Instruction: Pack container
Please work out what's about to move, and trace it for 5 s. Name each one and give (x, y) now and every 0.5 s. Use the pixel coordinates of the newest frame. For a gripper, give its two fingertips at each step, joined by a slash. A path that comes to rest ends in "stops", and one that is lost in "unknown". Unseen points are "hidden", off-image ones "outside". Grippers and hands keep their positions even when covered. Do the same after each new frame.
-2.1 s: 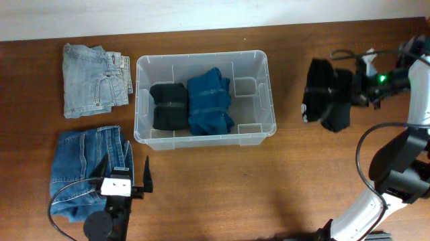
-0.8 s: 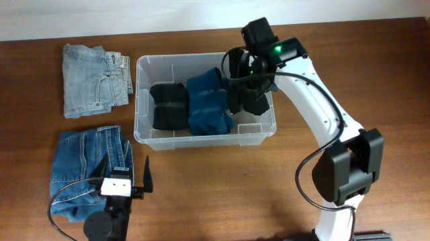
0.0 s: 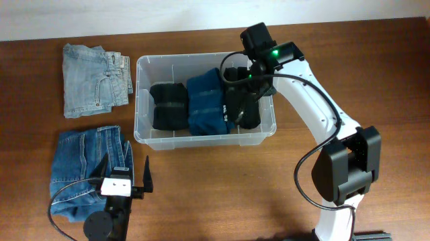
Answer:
robot's left gripper: (109, 154)/(146, 157) (109, 154)/(146, 157) (109, 154)/(146, 157) (109, 154)/(146, 157) (109, 154)/(146, 157) (109, 154)/(146, 157) (109, 154)/(146, 157) (102, 145)/(145, 151) (90, 109)/(135, 120) (60, 19)/(111, 36) (30, 51)/(63, 43)
robot's right gripper: (242, 90)/(258, 92) (242, 91)/(251, 91) (236, 111)/(238, 111) (230, 104)/(244, 103) (284, 68)/(322, 73) (344, 84)/(379, 100) (348, 87)/(382, 103) stops

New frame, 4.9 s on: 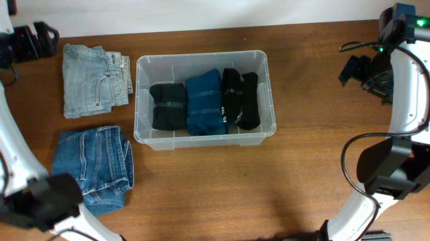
folded light blue jeans: (95, 80) (95, 80) (95, 80) (97, 79) (100, 78) (98, 74) (79, 61) (73, 44) (120, 49) (182, 65) (245, 82)
robot's left gripper: (22, 41)/(60, 35) (46, 71)/(73, 60) (56, 101)/(77, 89) (65, 101)/(83, 89) (81, 94)/(99, 85) (91, 91)/(91, 91) (73, 60)/(76, 59) (58, 36)/(61, 35) (131, 26)/(134, 26) (217, 60)/(221, 61) (245, 75)/(249, 76)

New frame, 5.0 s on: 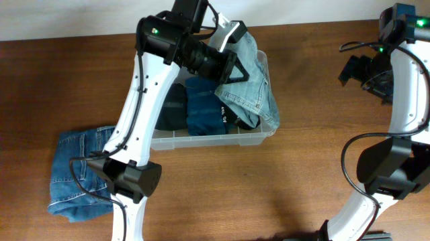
folded light blue jeans: (245, 82) (246, 86) (246, 90) (235, 92) (222, 96) (219, 98) stops
robot's left gripper: (245, 75)/(249, 76) (248, 78)/(252, 79) (245, 88)/(249, 89) (224, 96)/(234, 98) (188, 84)/(213, 89) (199, 87)/(199, 87) (226, 118)/(226, 118) (239, 108)/(239, 108) (244, 98)/(244, 98) (219, 108)/(219, 108) (224, 121)/(224, 121)

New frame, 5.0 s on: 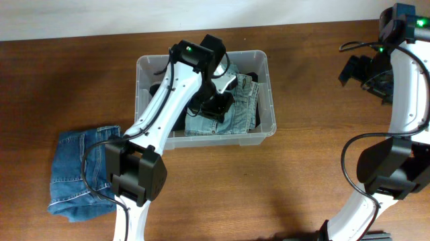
robot's left gripper: (224, 121)/(224, 121) (231, 127)/(231, 127) (239, 117)/(239, 117) (237, 82)/(237, 82) (218, 77)/(218, 77) (216, 82)/(219, 83) (175, 51)/(210, 64) (89, 66)/(132, 64) (68, 102)/(108, 91) (37, 150)/(70, 124) (72, 199)/(101, 173)

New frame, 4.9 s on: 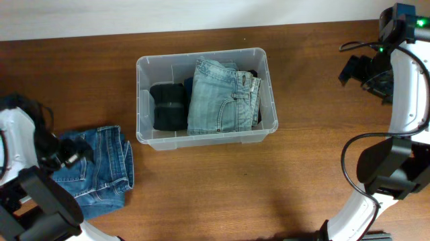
folded dark blue jeans: (91, 173) (90, 165) (80, 130) (80, 121) (80, 115) (80, 115) (80, 115) (82, 114) (84, 111) (77, 103) (103, 89)
robot's left gripper: (67, 192)/(96, 166) (87, 206)/(112, 181) (79, 154)/(95, 129) (74, 127)/(91, 105) (46, 102)/(71, 85) (31, 132)/(54, 114) (47, 142)/(67, 125) (52, 139)/(70, 123) (66, 133)/(72, 127) (62, 118)/(64, 115) (64, 55)/(67, 53)

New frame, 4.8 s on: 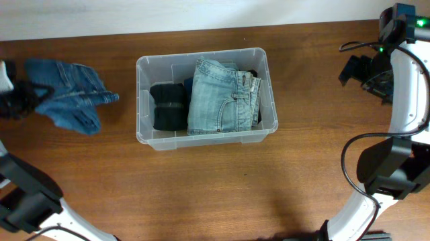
folded dark blue jeans: (70, 94) (142, 84) (205, 76) (209, 86) (198, 88) (190, 92) (182, 96) stops
robot's left gripper: (51, 88)/(53, 85) (118, 47)/(123, 48) (196, 72)/(200, 73) (198, 75)/(203, 75) (172, 82)/(178, 81) (160, 88)/(168, 85) (137, 81)/(172, 73) (166, 59)/(168, 59) (173, 82)/(173, 82) (172, 77)/(172, 77) (202, 90)/(202, 90)

